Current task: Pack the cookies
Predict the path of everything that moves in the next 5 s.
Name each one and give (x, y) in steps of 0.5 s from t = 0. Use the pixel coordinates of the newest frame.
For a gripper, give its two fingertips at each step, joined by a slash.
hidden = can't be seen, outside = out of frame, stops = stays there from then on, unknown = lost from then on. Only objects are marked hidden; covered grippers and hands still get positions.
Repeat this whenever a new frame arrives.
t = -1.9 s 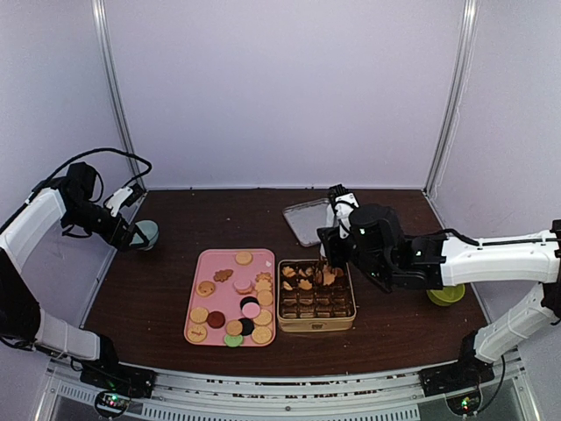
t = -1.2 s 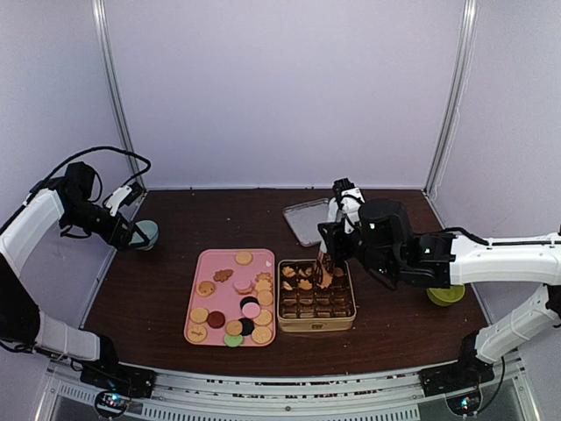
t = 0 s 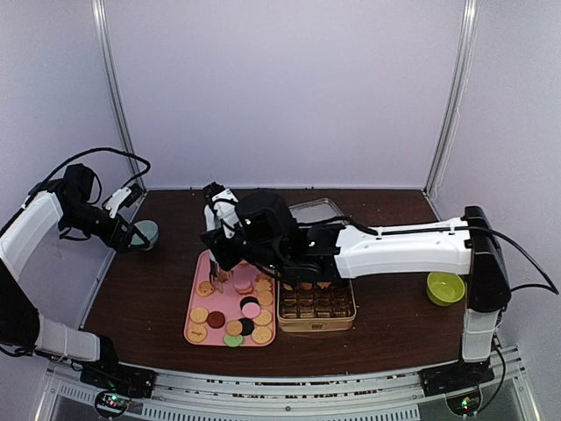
white-handled tongs: (215, 246) (197, 251) (198, 252) (229, 233) (278, 214) (319, 227) (353, 237) (350, 237) (367, 235) (373, 234) (373, 234)
round chocolate chip cookie: (206, 288) (206, 287) (207, 287) (232, 269) (271, 250) (311, 262) (343, 273) (339, 282) stops
robot's right gripper: (203, 236)/(217, 227) (182, 244)/(194, 236) (187, 243)/(198, 236) (190, 239)/(200, 232) (267, 199)/(279, 194) (348, 213)/(360, 211) (346, 222)/(360, 219) (345, 224)/(359, 221) (349, 216)/(353, 215) (352, 213)/(367, 211) (369, 213)/(381, 211)

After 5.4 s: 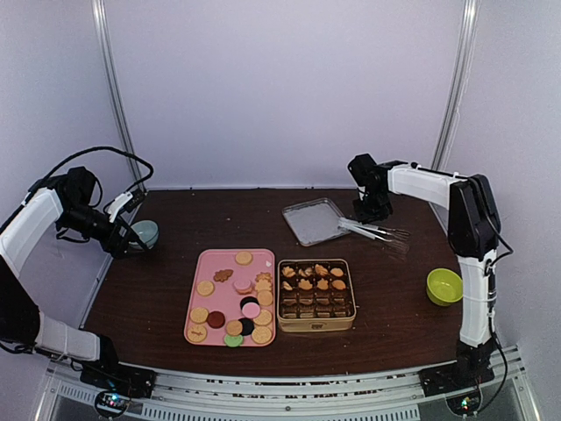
white-handled tongs: (373, 234) (373, 234) (373, 234) (373, 234) (373, 234) (371, 237) (368, 238) (355, 231) (329, 232) (315, 233) (315, 233)
robot's left gripper: (137, 239)/(148, 252) (137, 239)/(148, 252) (138, 240)/(148, 252) (138, 240)/(148, 252) (137, 238)/(147, 250) (137, 238)/(147, 251) (136, 238)/(147, 251) (138, 238)/(148, 251) (163, 224)/(167, 237) (172, 229)/(176, 240) (171, 233)/(174, 245)
robot's right gripper: (366, 220)/(375, 218) (365, 228)/(377, 225) (366, 231)/(378, 228) (364, 235)/(376, 231) (361, 235)/(373, 231) (358, 239)/(363, 237) (359, 235)/(360, 235) (349, 209)/(349, 209) (283, 167)/(283, 167) (300, 180)/(315, 179) (330, 231)/(343, 227)

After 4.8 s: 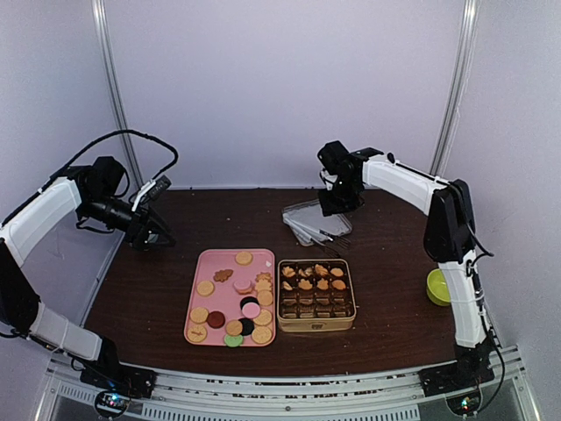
white-handled tongs: (315, 233) (315, 233) (315, 233) (317, 232) (321, 229) (311, 195) (261, 163) (199, 142) (186, 142) (175, 147) (181, 167)
robot's left gripper: (171, 231)/(175, 244) (170, 235)/(173, 248) (169, 236)/(172, 249) (168, 236)/(171, 249) (168, 236)/(171, 248) (168, 234)/(171, 247) (175, 212)/(175, 219) (182, 189)/(171, 187) (180, 185)/(169, 182) (174, 183)/(173, 183) (180, 215)/(180, 215)
robot's right gripper: (325, 214)/(338, 212) (337, 242)/(351, 237) (338, 239)/(348, 235) (339, 241)/(347, 238) (343, 240)/(344, 240) (339, 236)/(339, 236) (273, 175)/(274, 175) (208, 184)/(209, 184) (194, 182)/(194, 182) (181, 187)/(186, 187) (215, 179)/(225, 181)

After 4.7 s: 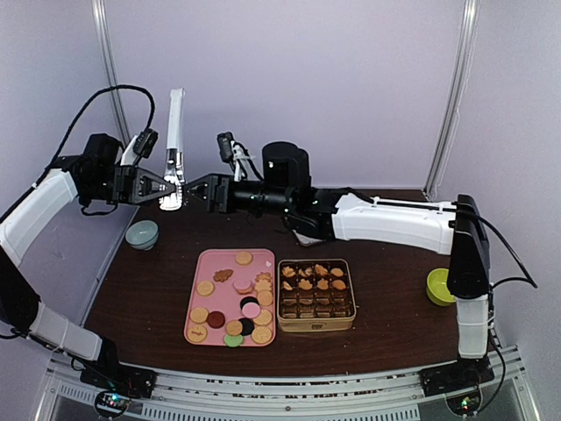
white-handled tongs: (174, 150) (187, 182) (196, 204) (196, 206) (195, 208) (200, 211) (222, 224) (233, 241) (236, 255) (242, 268) (244, 272)
robot's left gripper: (175, 189)/(174, 189) (185, 243)/(185, 243) (182, 250)/(182, 250) (181, 252)/(181, 253) (181, 254)/(180, 254) (181, 257)/(179, 259) (165, 232)/(167, 246) (117, 215)/(137, 232) (119, 223)/(140, 238) (127, 226)/(146, 241) (129, 226)/(147, 241)
robot's right gripper: (184, 188)/(199, 189) (216, 182)/(222, 184) (201, 176)/(205, 177) (196, 191)/(201, 192) (191, 186)/(196, 187) (195, 195)/(199, 195) (219, 206)/(224, 204) (213, 244)/(220, 238) (227, 257)/(236, 250) (231, 269)/(243, 259) (230, 268)/(244, 257)

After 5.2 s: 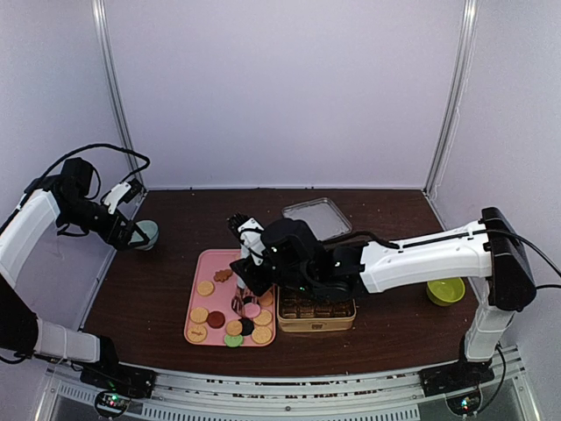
white-handled tongs: (245, 272) (246, 274) (246, 278) (245, 272) (246, 274) (248, 275) (256, 261) (282, 236) (294, 252) stops
round pink cookie: (251, 310) (253, 309) (254, 309) (253, 309) (252, 308) (251, 303) (256, 286) (274, 261) (288, 279) (288, 280) (289, 286)
robot's right gripper: (232, 266)/(245, 256) (233, 269)/(244, 258) (233, 273)/(245, 261) (229, 263)/(242, 251) (232, 271)/(245, 259) (236, 273)/(244, 266) (238, 260)/(246, 253) (276, 232)/(284, 227) (284, 245)/(292, 240) (286, 250)/(294, 245) (285, 252)/(296, 244)

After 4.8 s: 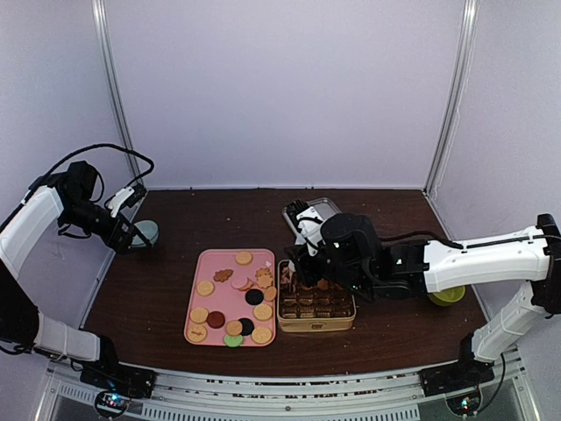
white-handled tongs: (295, 254) (295, 256) (295, 254) (292, 254) (291, 253) (288, 251) (268, 244) (247, 238) (238, 234) (250, 237) (261, 240)
round pink cookie: (288, 281) (291, 292) (291, 296) stops
robot's right gripper: (286, 250)/(295, 244) (285, 249)/(295, 242) (284, 247)/(292, 242) (281, 250)/(289, 245) (277, 254)/(283, 247) (280, 251)/(289, 242) (272, 232)/(281, 224) (226, 230)/(236, 222) (222, 230)/(233, 222) (240, 233)/(250, 226) (250, 234)/(262, 226)

